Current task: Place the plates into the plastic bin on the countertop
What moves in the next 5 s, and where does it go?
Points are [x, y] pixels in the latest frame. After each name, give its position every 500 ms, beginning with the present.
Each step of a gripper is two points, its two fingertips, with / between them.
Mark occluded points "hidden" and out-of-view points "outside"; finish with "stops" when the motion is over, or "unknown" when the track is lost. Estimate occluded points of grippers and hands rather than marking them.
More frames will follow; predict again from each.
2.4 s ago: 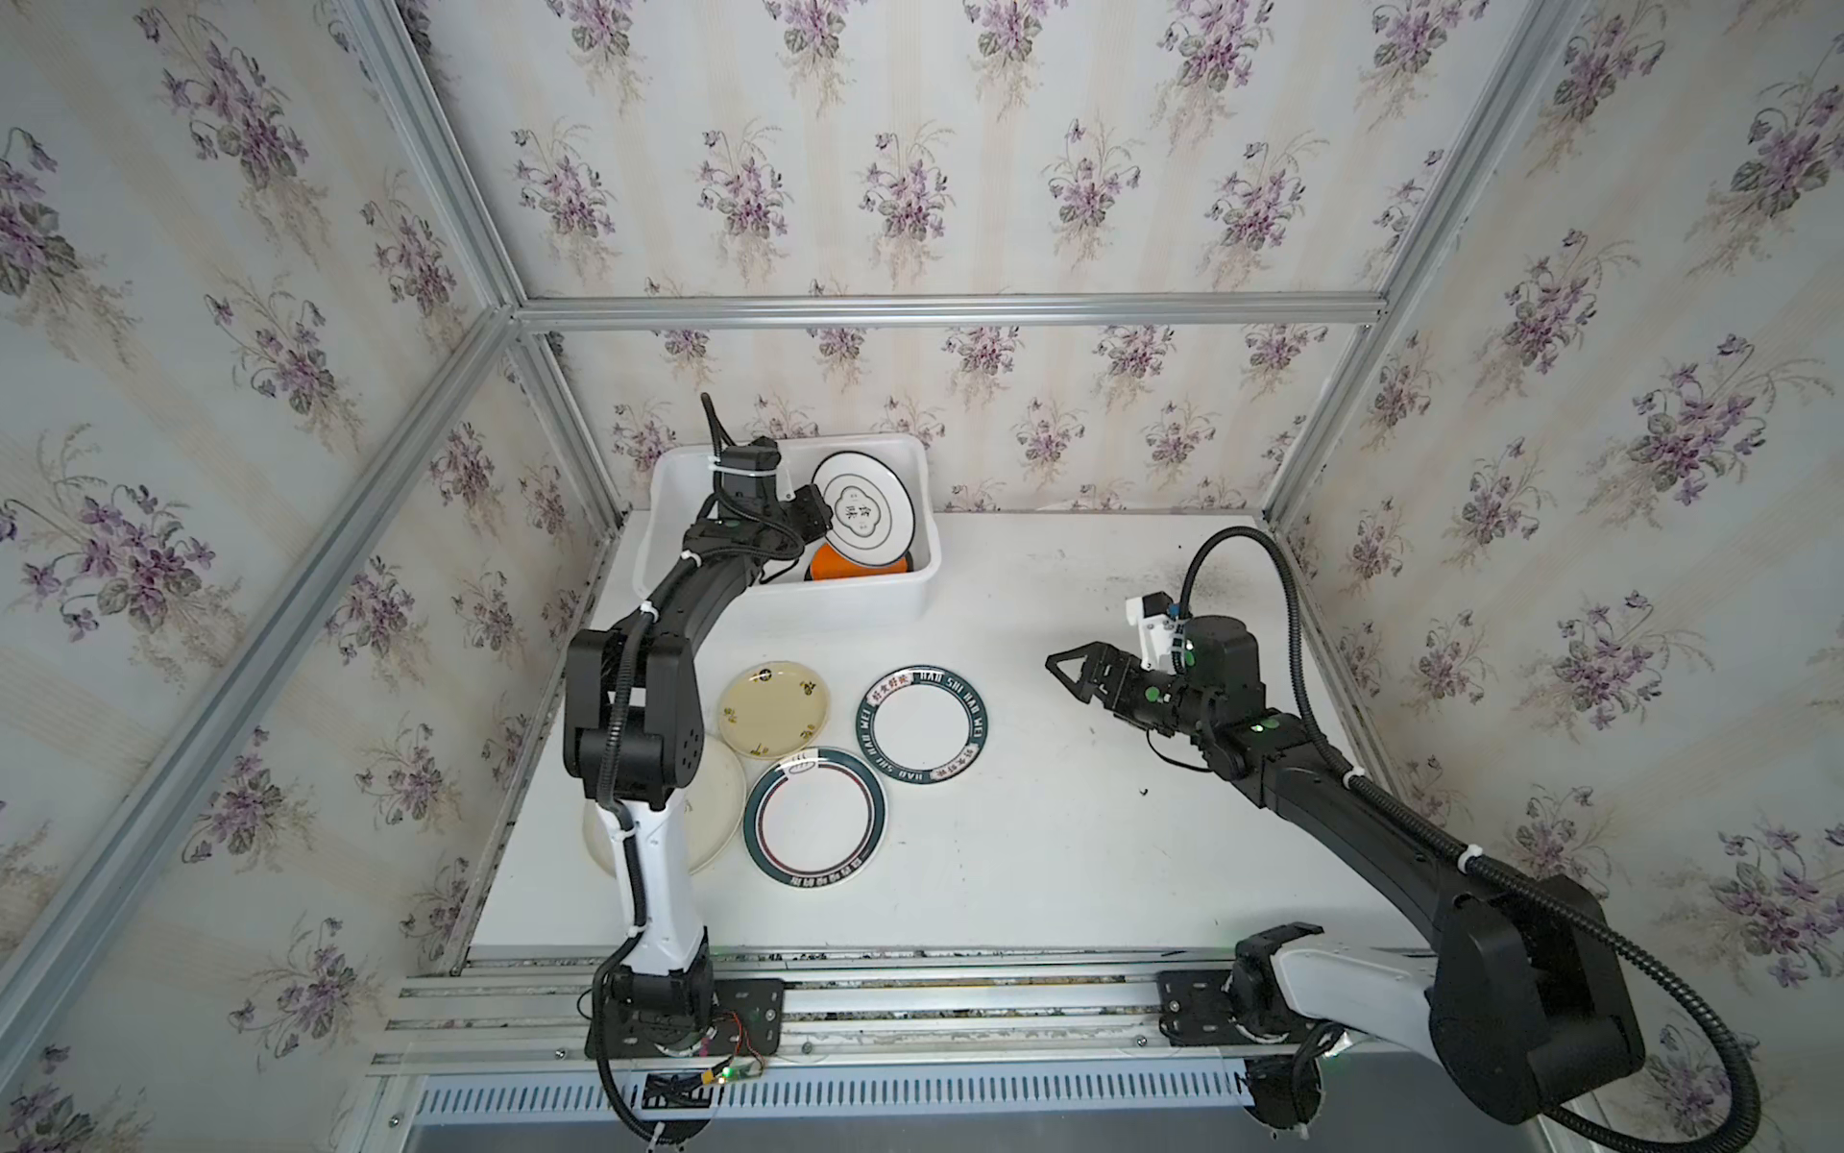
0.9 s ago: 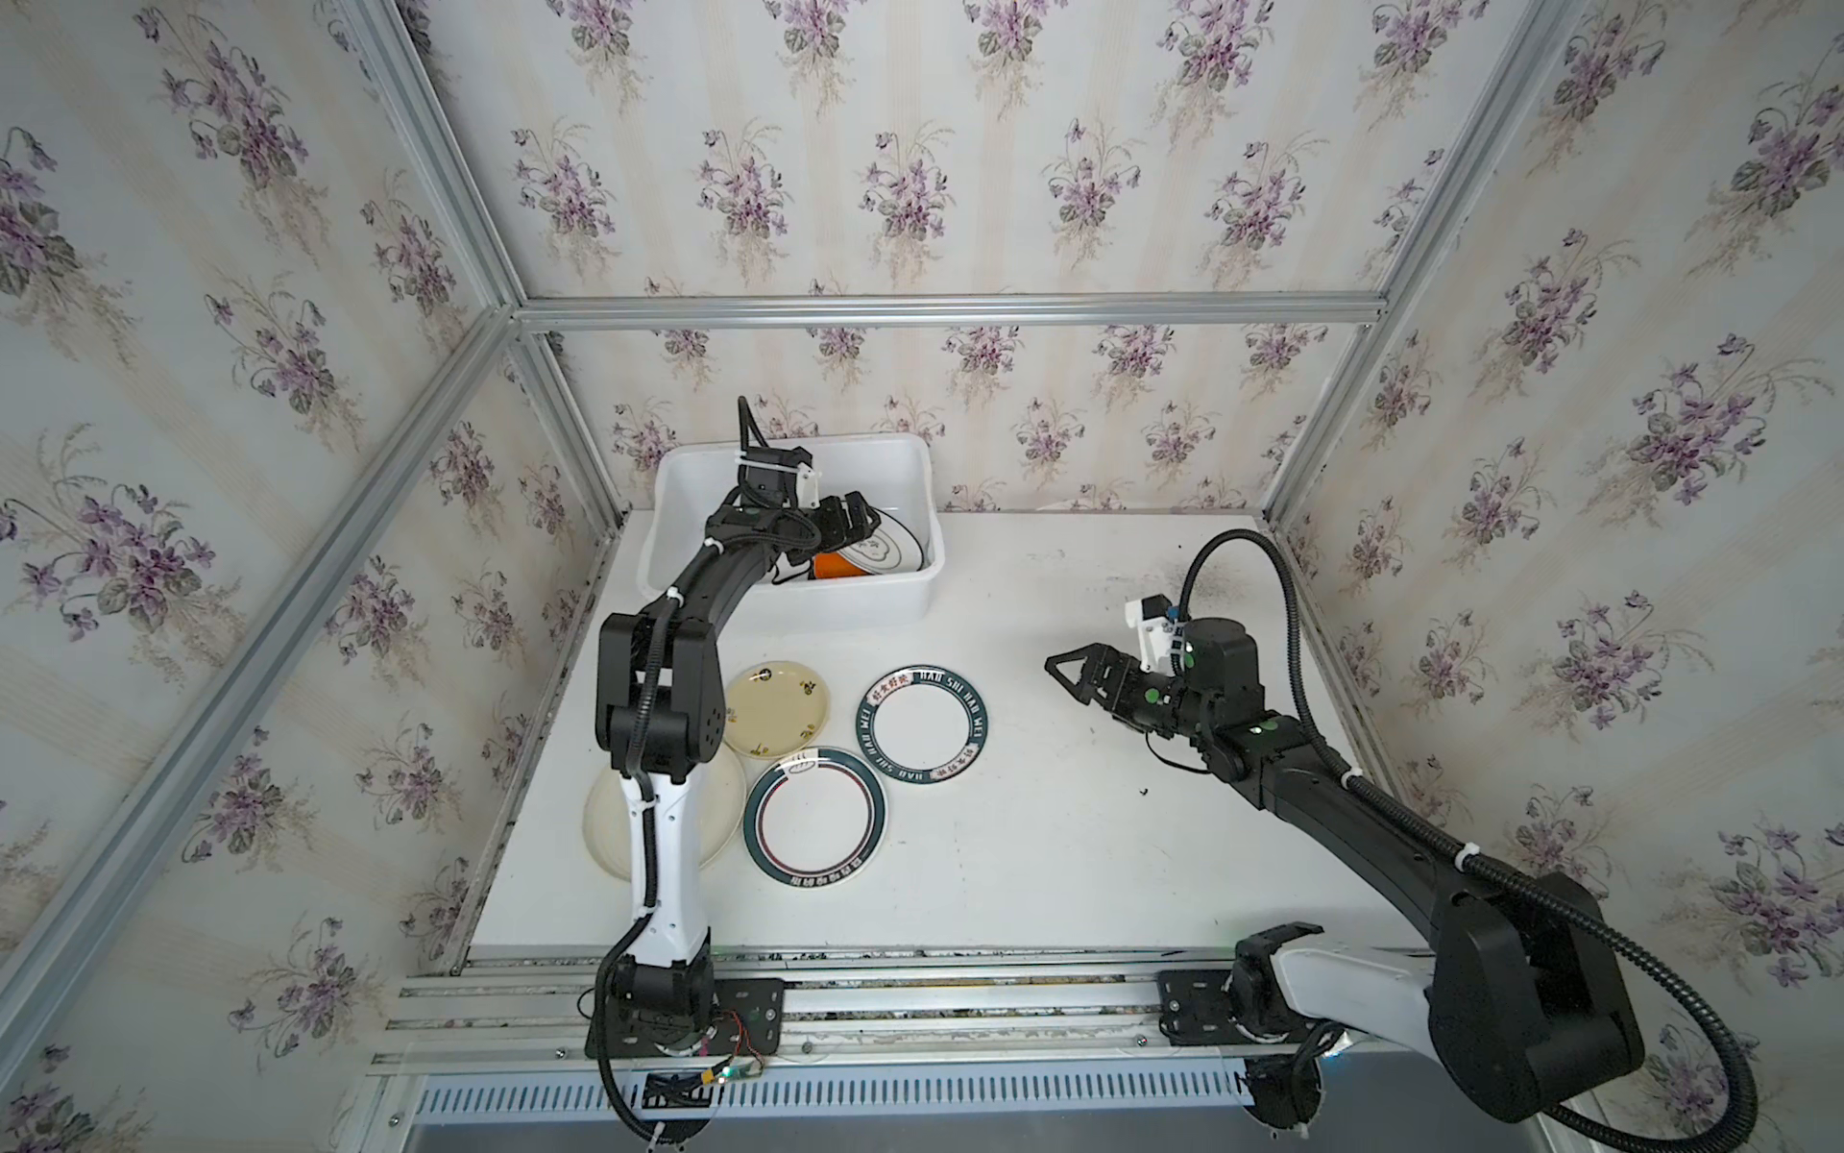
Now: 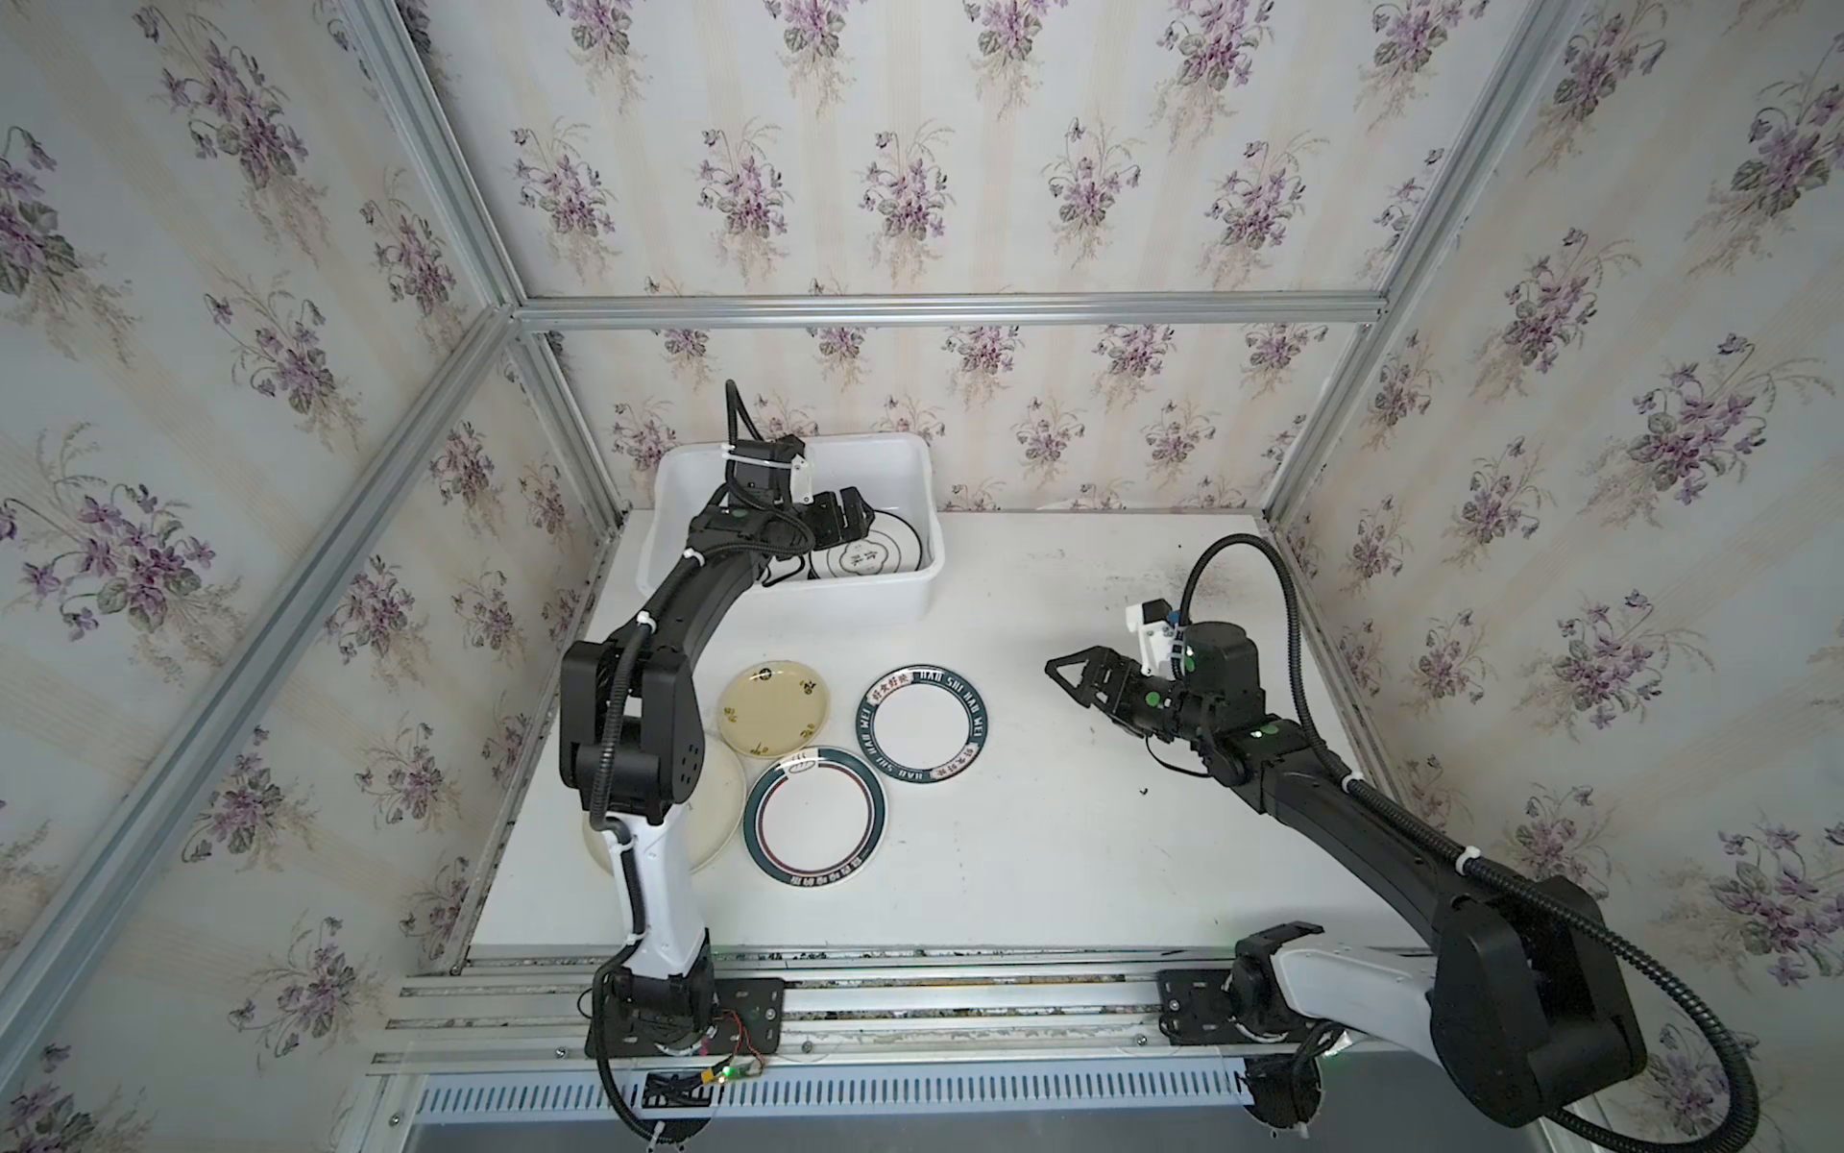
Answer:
plate with lettered green rim: [922, 724] [922, 724] [922, 724] [922, 724] [922, 724] [922, 724] [922, 724] [922, 724] [924, 722] [928, 721] [954, 704]
robot's left gripper: [816, 530]/[871, 514] [809, 542]/[867, 526] [794, 565]/[856, 554] [776, 609]/[840, 598] [774, 630]/[838, 619] [778, 632]/[841, 622] stops
robot's right gripper: [1048, 666]/[1084, 686] [1047, 672]/[1085, 693] [1035, 679]/[1071, 702] [1019, 683]/[1053, 707] [1003, 684]/[1034, 705] [992, 691]/[1016, 708] [979, 697]/[996, 709] [971, 704]/[983, 711] [979, 711]/[985, 714] [987, 707]/[988, 707] [1007, 694]/[1008, 695]

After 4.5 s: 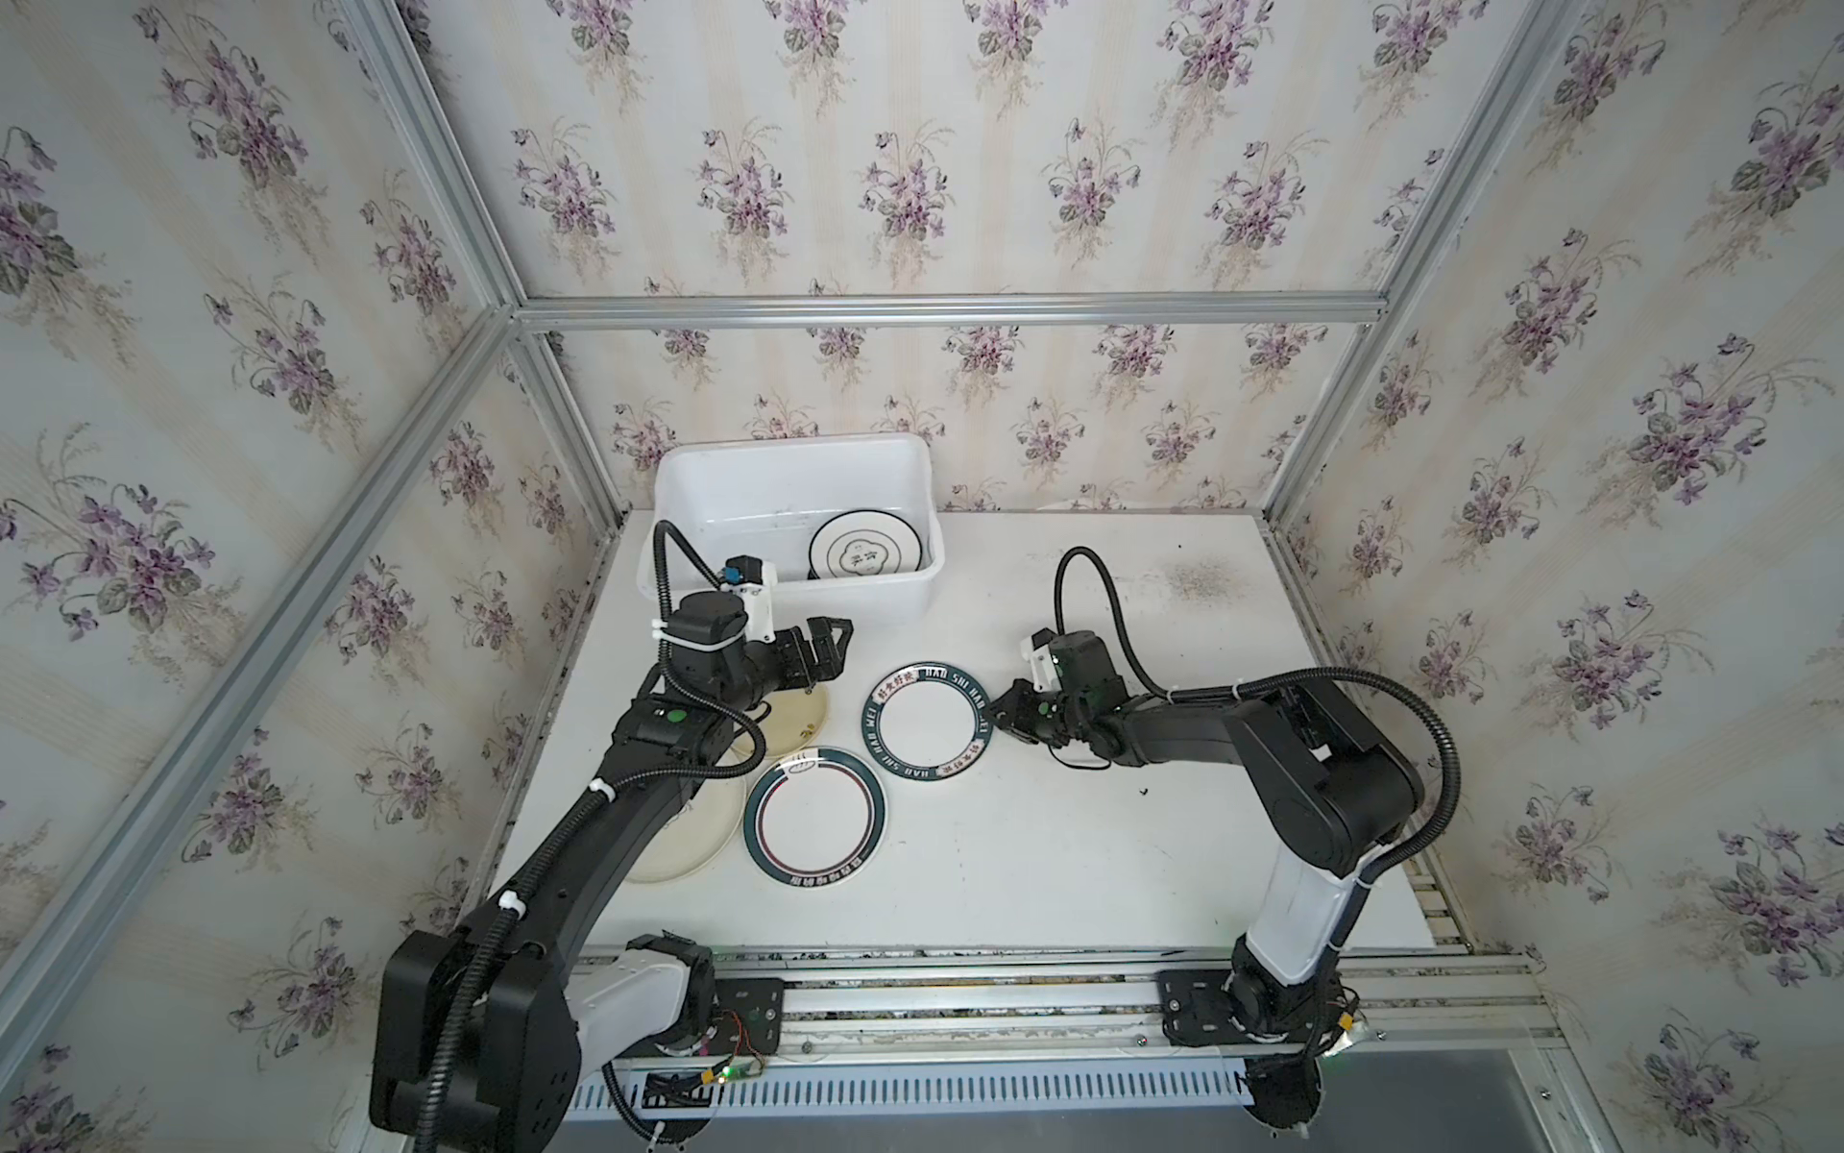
plate with lettered green rim: [928, 721] [954, 704] [981, 675] [995, 660] [1000, 660] [1000, 658] [959, 614] [909, 561] [859, 507] [865, 530] [867, 544]
robot's left gripper: [790, 636]/[850, 627] [791, 638]/[851, 629] [820, 651]/[878, 644] [904, 658]/[934, 656] [933, 651]/[954, 649] [951, 629]/[953, 629] [903, 559]/[905, 558] [831, 482]/[833, 481] [817, 497]/[819, 495] [829, 528]/[832, 527] [818, 551]/[861, 524]
robot's right gripper: [987, 707]/[988, 707] [1007, 695]/[1008, 695] [1040, 663]/[1041, 663] [1059, 662]/[1061, 663] [1062, 661]/[1063, 662] [1053, 666]/[1057, 670] [1050, 637]/[1086, 655] [1068, 644]/[1114, 656] stops

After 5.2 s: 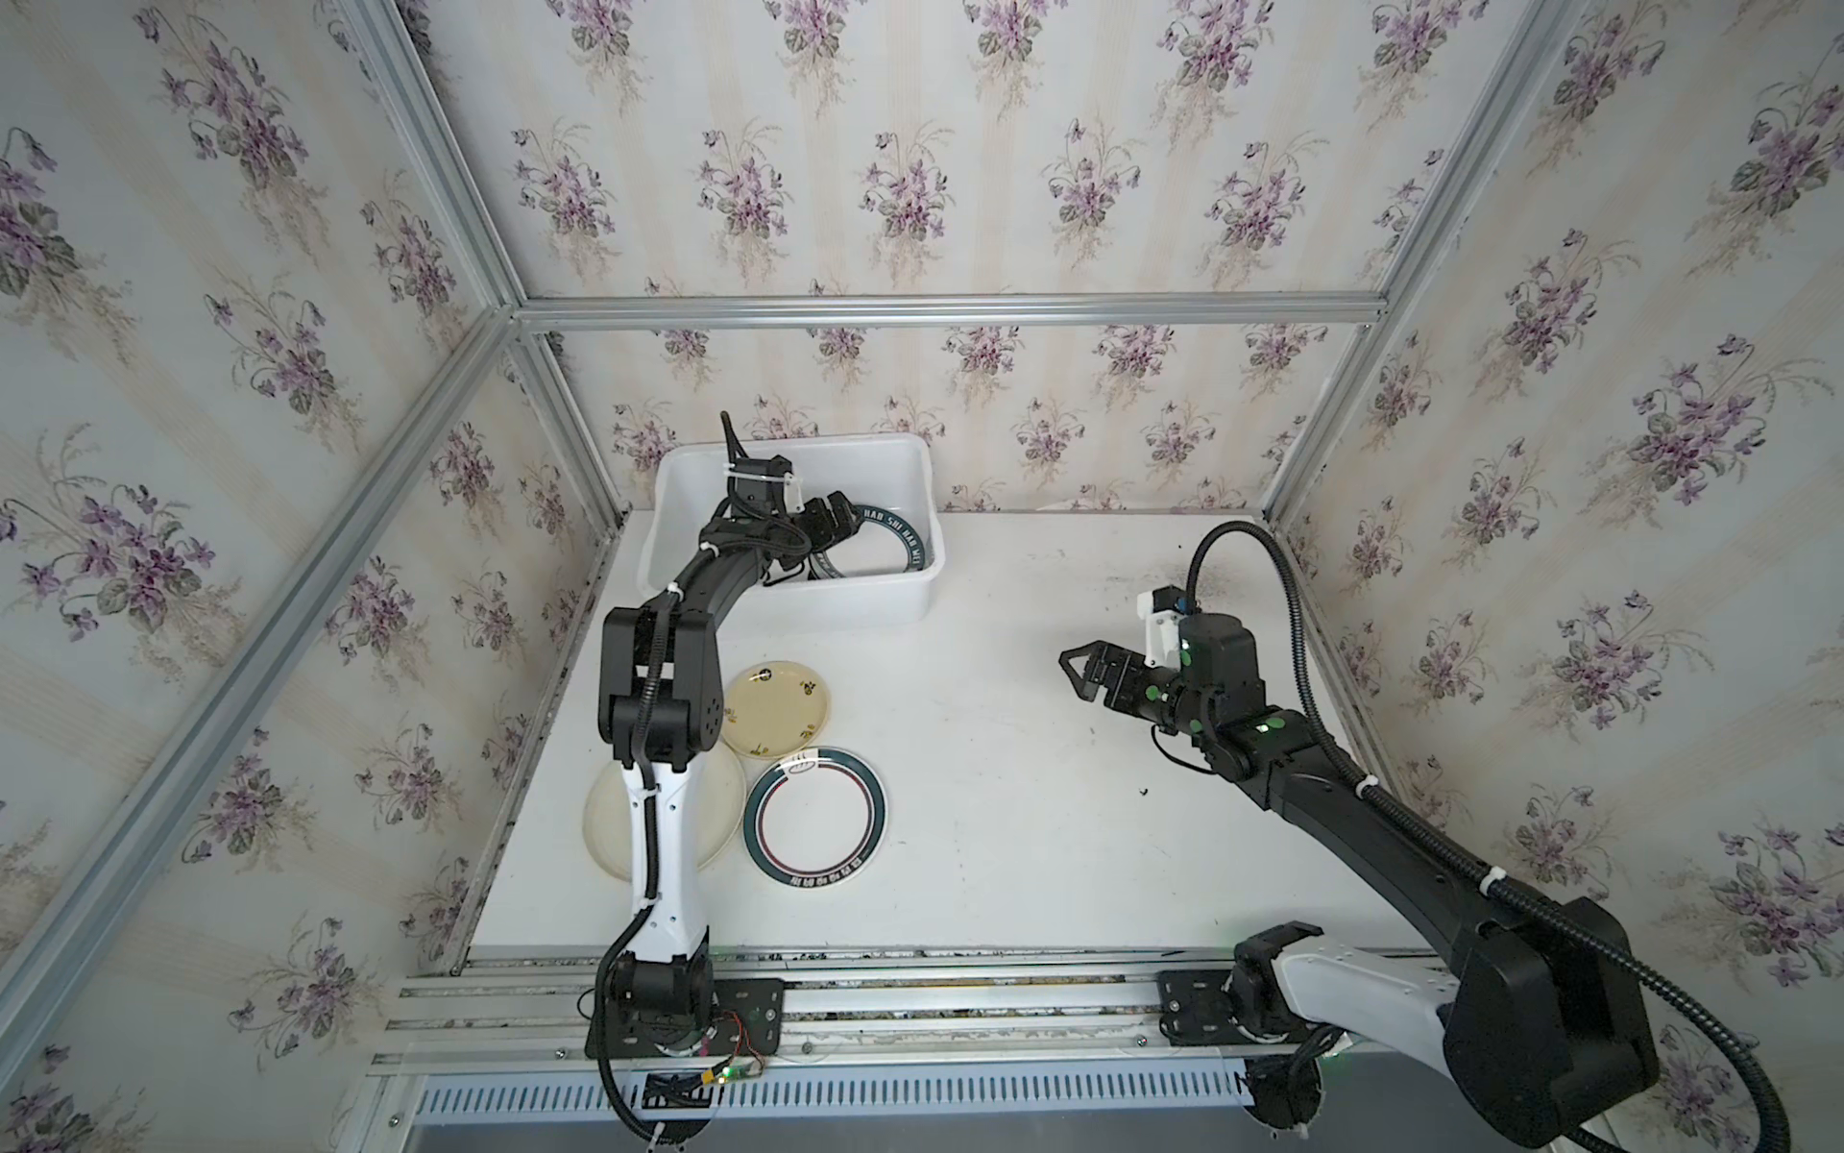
plate with green and red rim: [812, 816] [812, 816] [812, 816] [812, 816] [812, 816] [818, 810] [848, 781] [878, 752] [906, 722] [925, 686] [933, 678]
robot's left gripper: [818, 541]/[863, 516] [807, 529]/[856, 505] [777, 537]/[836, 516] [716, 647]/[782, 625] [736, 702]/[798, 682] [737, 696]/[800, 679] [742, 702]/[804, 685] [746, 706]/[808, 689] [768, 709]/[826, 694] [841, 688]/[875, 683] [878, 680]/[887, 679]
robot's right gripper: [1063, 655]/[1109, 668] [1054, 648]/[1100, 659] [990, 697]/[1033, 698] [925, 746]/[960, 740] [888, 775]/[907, 771] [870, 789]/[885, 786] [874, 789]/[878, 788] [913, 765]/[915, 765] [974, 699]/[975, 700] [989, 685]/[990, 686] [992, 679]/[992, 680]

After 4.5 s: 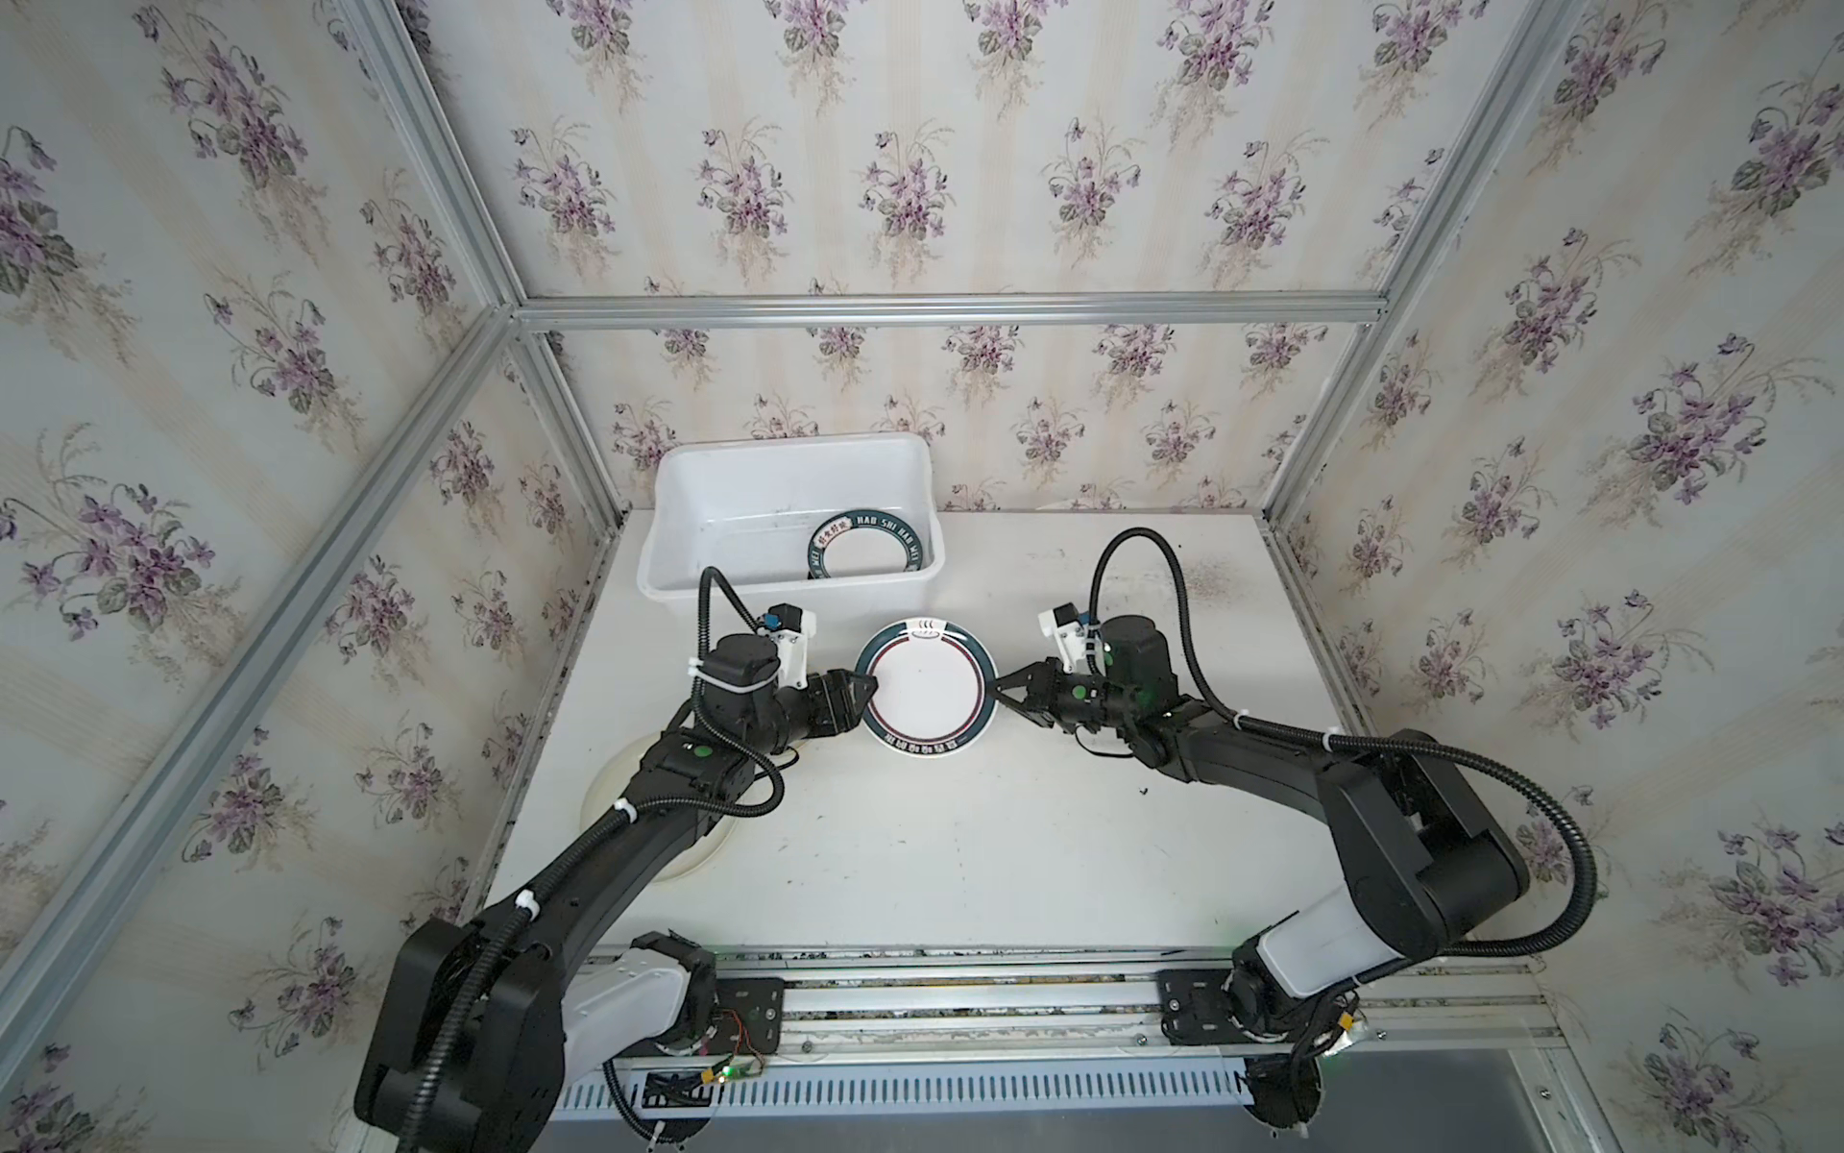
plate with green and red rim: [925, 686] [933, 678] [941, 670] [946, 647] [937, 581] [891, 487] [878, 514] [867, 538] stops
robot's left gripper: [841, 688]/[875, 683] [878, 680]/[887, 679] [898, 669]/[901, 668] [899, 655]/[902, 654] [897, 579]/[900, 578] [844, 479]/[847, 477] [830, 523]/[833, 521] [828, 543]/[847, 532] [806, 539]/[859, 521] [763, 540]/[830, 527] [718, 645]/[789, 626]
robot's right gripper: [989, 685]/[990, 686] [992, 679]/[992, 680] [996, 676]/[1011, 685] [1011, 675]/[1045, 681] [1053, 658]/[1103, 660] [1065, 647]/[1122, 650] [1061, 652]/[1119, 656] stops

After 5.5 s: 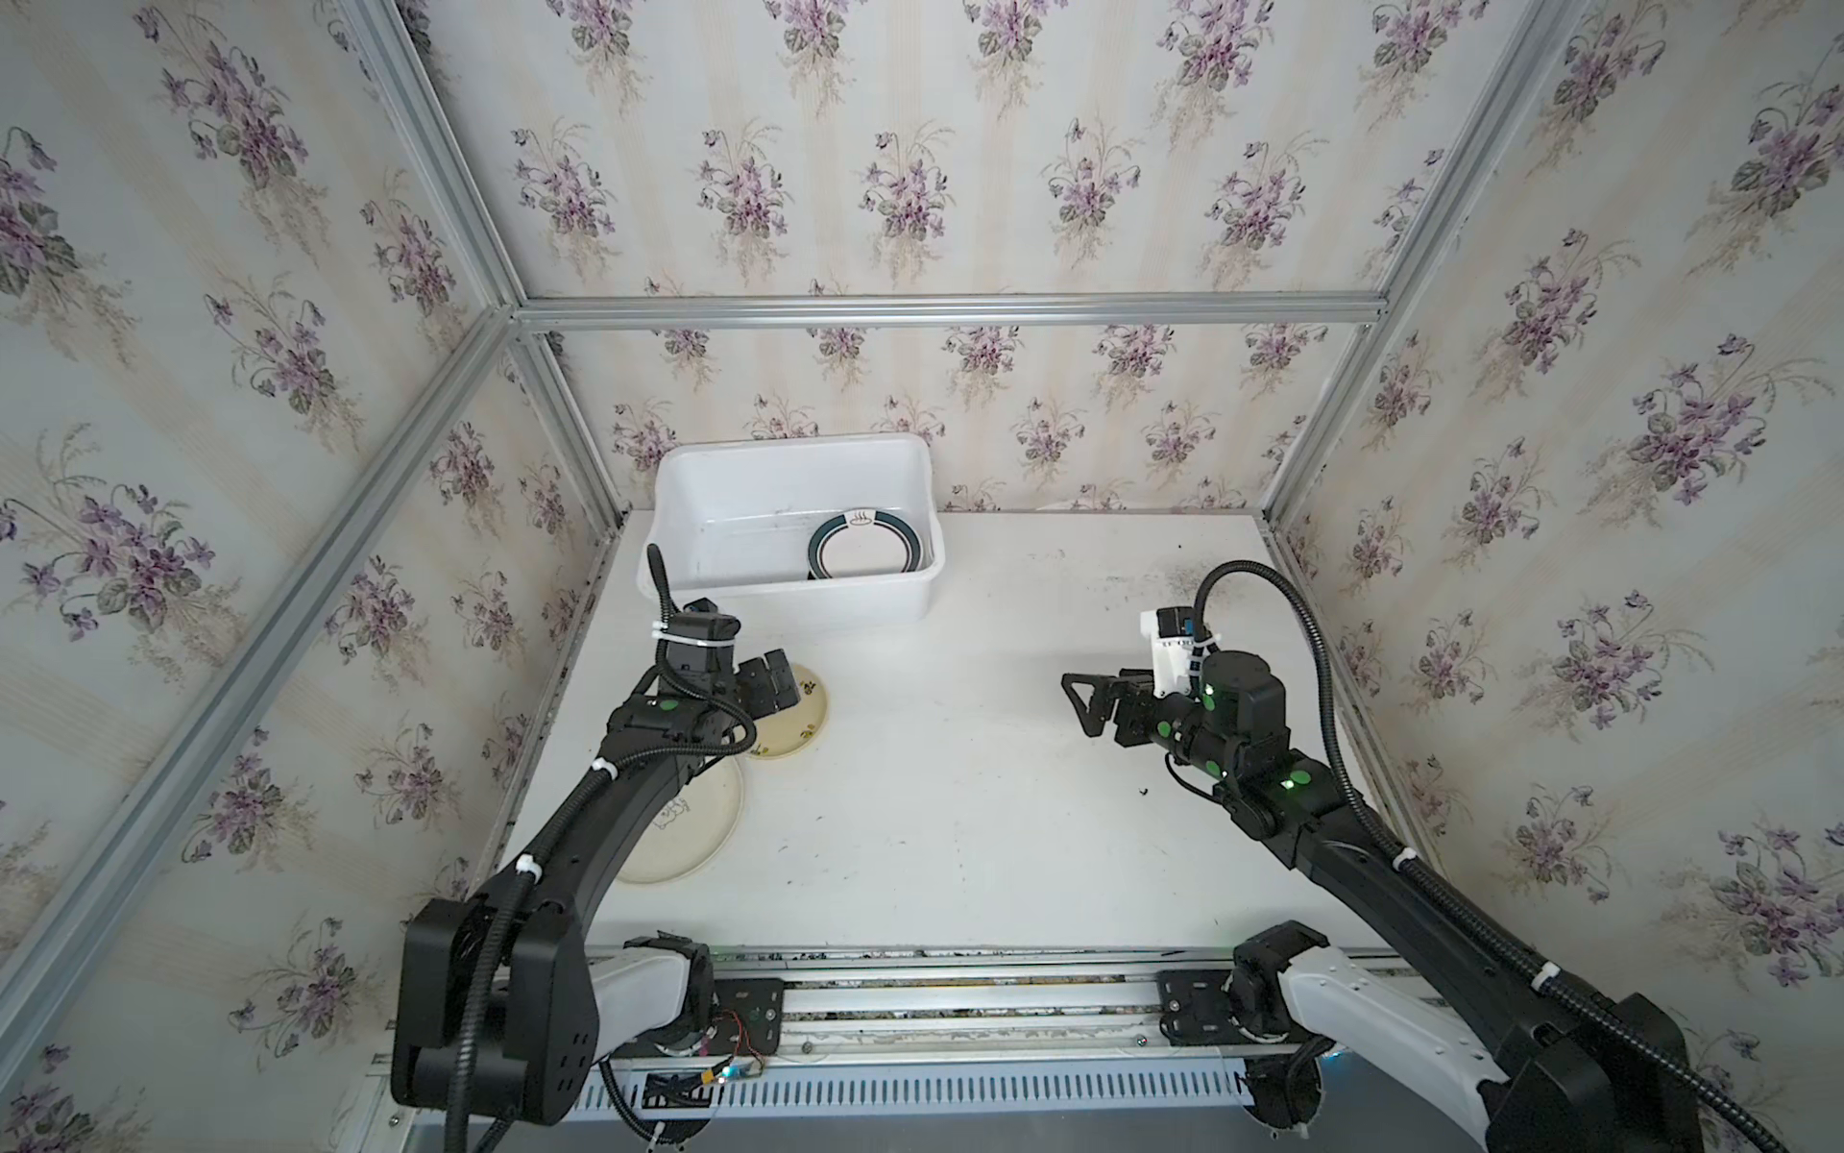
small yellow plate: [772, 709] [772, 709] [772, 709] [772, 709] [772, 709] [800, 709] [836, 709] [857, 707] [870, 704] [885, 700] [911, 665]
robot's left gripper: [720, 699]/[788, 674] [709, 717]/[769, 685] [709, 705]/[765, 672] [718, 696]/[762, 668] [716, 699]/[762, 669] [740, 702]/[782, 676] [782, 703]/[808, 690] [806, 715]/[831, 704] [828, 709]/[834, 706] [838, 699]/[841, 698] [861, 666]/[864, 665]

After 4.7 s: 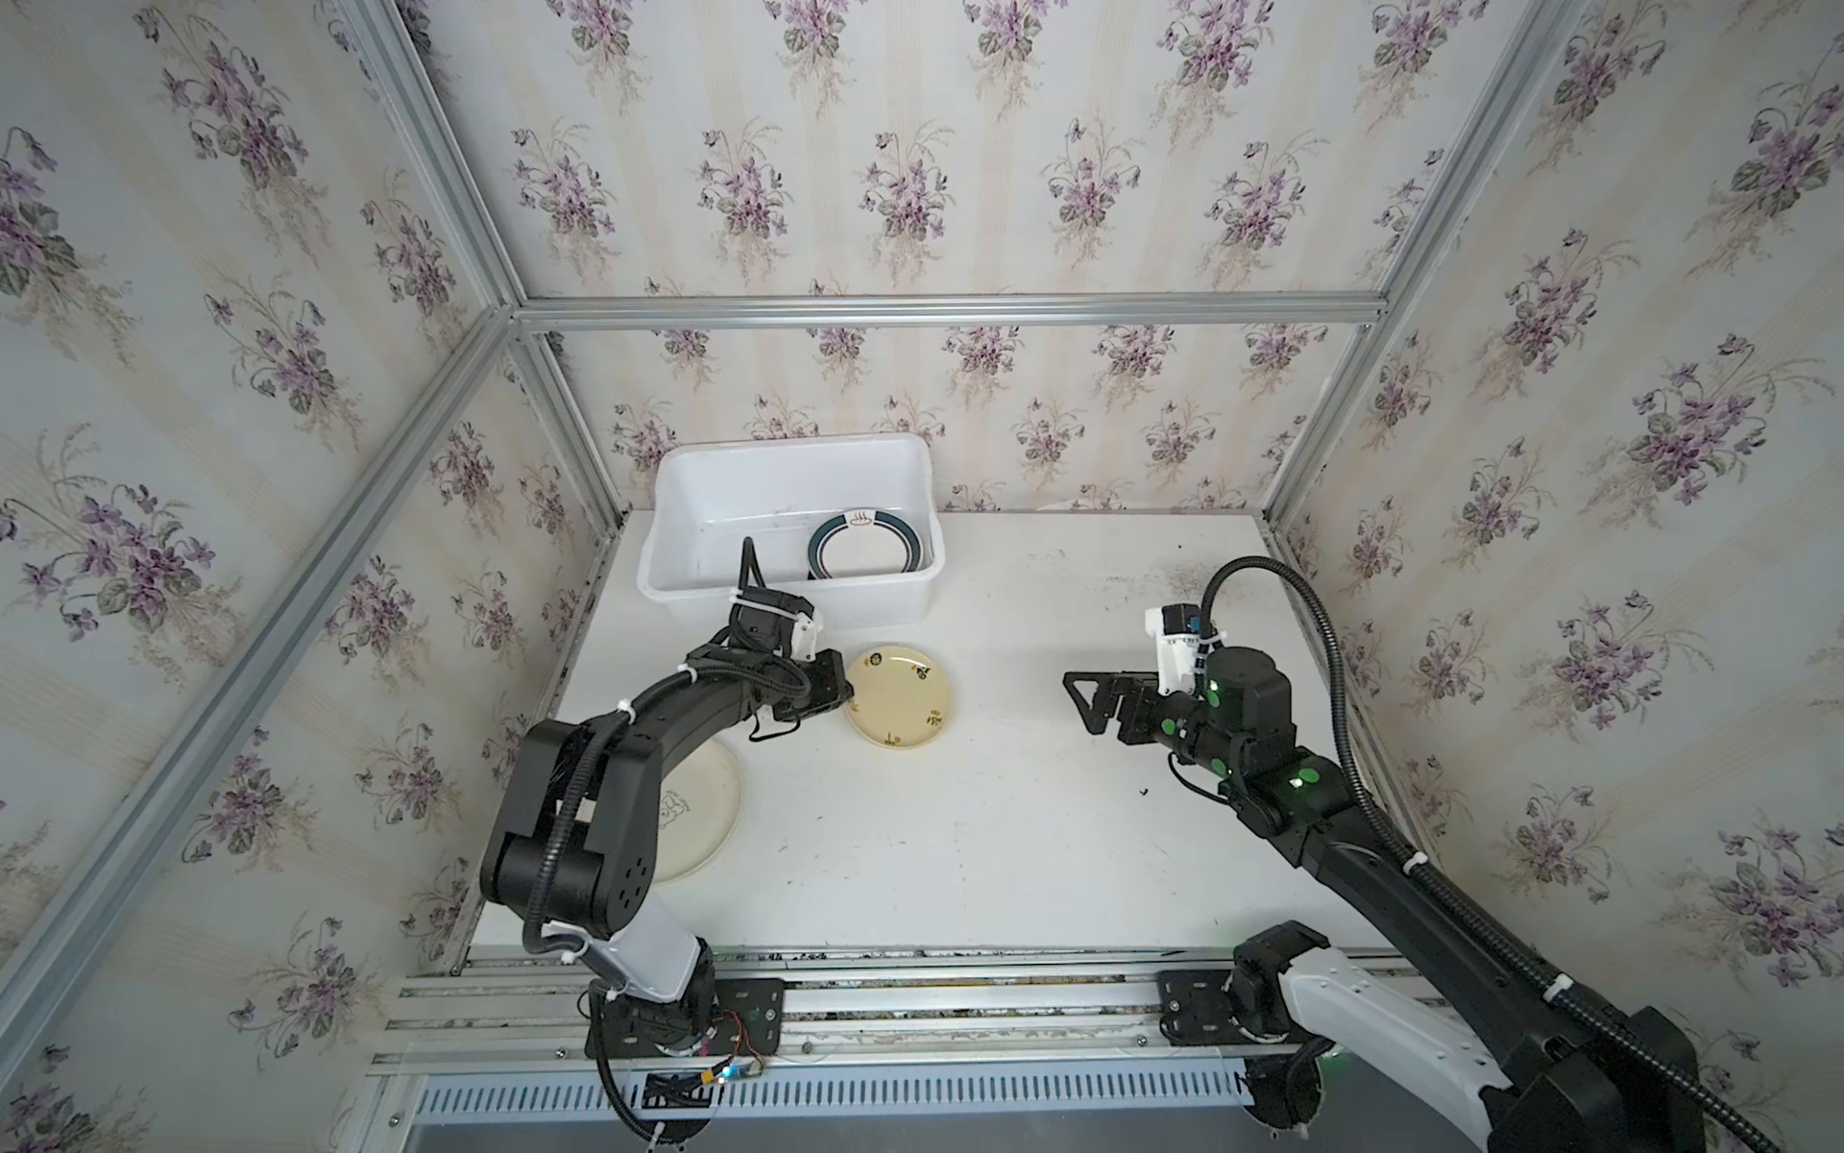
small yellow plate: [899, 695] [919, 646] [922, 574] [882, 545] [853, 526] [867, 546] stops
robot's left gripper: [848, 694]/[852, 693] [865, 642]/[868, 641] [868, 572]/[871, 572] [819, 501]/[822, 499] [810, 532]/[813, 530] [831, 550]/[840, 546] [823, 540]/[856, 532] [807, 534]/[850, 526] [779, 582]/[829, 577] [719, 701]/[777, 689] [741, 762]/[782, 751]

